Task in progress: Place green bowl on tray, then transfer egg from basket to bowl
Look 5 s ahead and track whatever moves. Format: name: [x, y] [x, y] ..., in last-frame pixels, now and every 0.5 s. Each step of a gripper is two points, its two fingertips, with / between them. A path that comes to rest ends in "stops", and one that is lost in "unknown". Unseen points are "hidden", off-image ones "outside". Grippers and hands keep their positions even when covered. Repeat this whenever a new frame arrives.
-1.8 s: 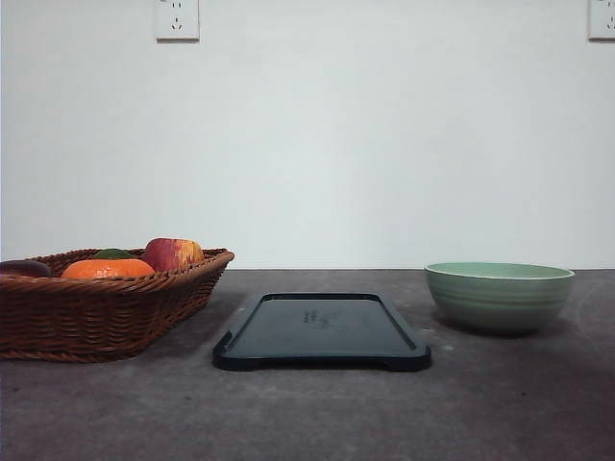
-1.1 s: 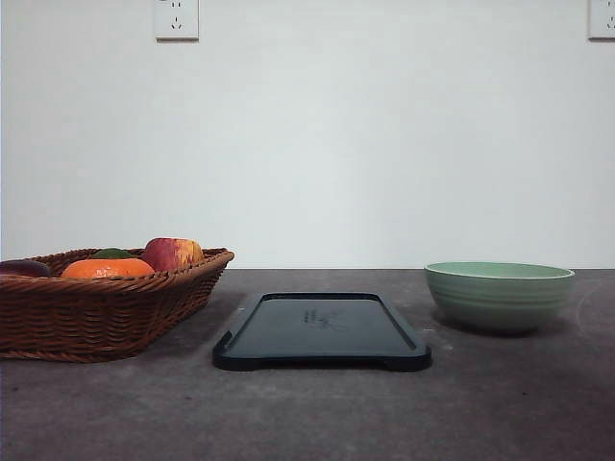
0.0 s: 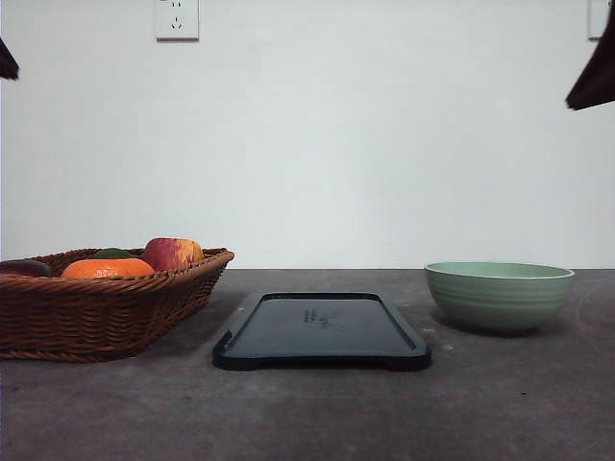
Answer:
green bowl: [499, 297] [499, 297] [499, 297] [499, 297] [499, 297] [488, 249] [434, 191] [345, 215] [305, 270] [306, 278] [307, 287]
robot's left gripper: [13, 69]/[13, 69] [9, 96]/[36, 83] stops
robot's right gripper: [567, 103]/[568, 104] [527, 122]/[560, 136] [557, 140]/[587, 149] [548, 202]/[581, 211] [533, 273]/[562, 280] [552, 286]/[552, 286] [492, 173]/[492, 173] [378, 211]/[378, 211] [358, 268]/[358, 268] [354, 281]/[358, 282] [354, 235]/[368, 238]

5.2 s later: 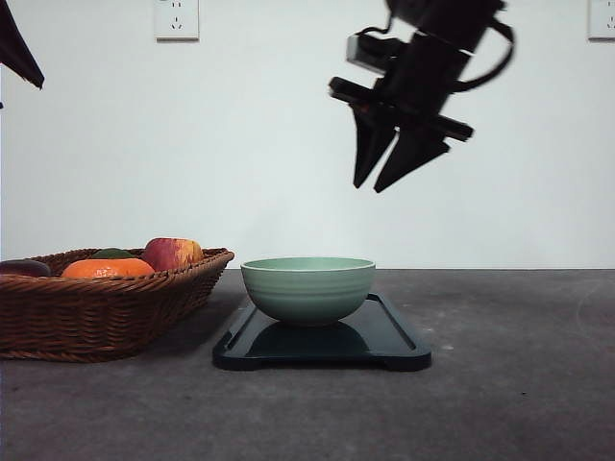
brown egg: hidden hidden hidden hidden hidden hidden hidden hidden [103, 266] [168, 197] [238, 124]
robot's left gripper: [7, 99]/[36, 85] [2, 106]/[32, 92] [8, 118]/[39, 102] [71, 182]/[106, 169] [105, 257]/[138, 252] [109, 295]/[141, 291] [107, 306]/[139, 303] [113, 308]/[127, 307] [112, 289]/[127, 288] [138, 183]/[152, 181] [244, 134]/[256, 129]
robot's right gripper: [350, 190]/[364, 193] [441, 223]/[456, 227] [553, 169]/[571, 173] [555, 155]/[573, 159] [555, 155]/[573, 159] [558, 155]/[577, 158] stops

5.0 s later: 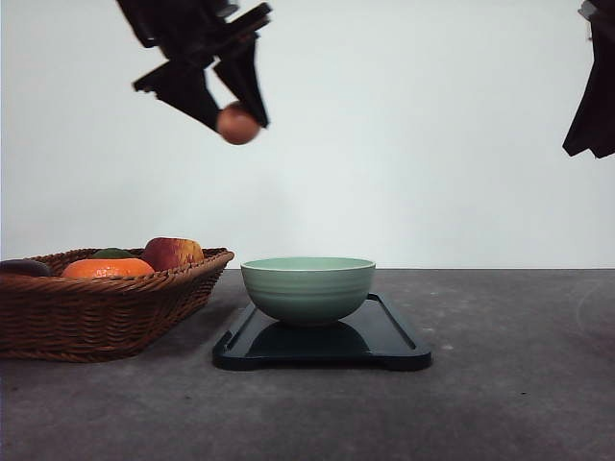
brown egg: [238, 124] [292, 195] [307, 273] [306, 274] [306, 275] hidden hidden hidden hidden hidden hidden
robot's left gripper: [244, 134]/[256, 129] [306, 205]/[318, 202] [321, 285]/[334, 284] [320, 305]/[333, 305] [313, 288]/[341, 287] [314, 218]/[342, 213] [252, 192]/[280, 178] [254, 106]/[277, 92] [126, 159]/[156, 145] [56, 164]/[90, 147] [72, 157]/[72, 157]
robot's right gripper: [562, 154]/[581, 157] [561, 154]/[580, 156] [561, 154]/[580, 156] [561, 154]/[580, 156] [561, 154]/[580, 156] [561, 154]/[580, 157] [561, 154]/[580, 157] [561, 154]/[580, 157] [555, 153]/[574, 156] [527, 147]/[543, 152] [528, 147]/[529, 147]

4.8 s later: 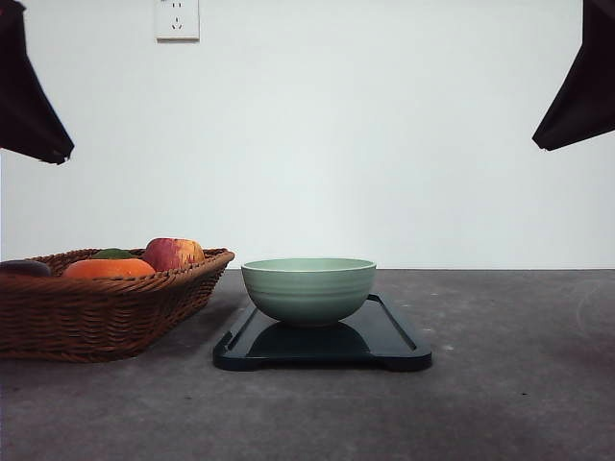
robot's left gripper: [72, 156]/[72, 156] [72, 156]/[72, 156] outside outside stops
robot's right gripper: [529, 147]/[530, 148] [528, 147]/[529, 147] [528, 147]/[529, 147] [528, 146]/[529, 147] [528, 146]/[529, 147] [550, 131]/[552, 132] outside outside stops

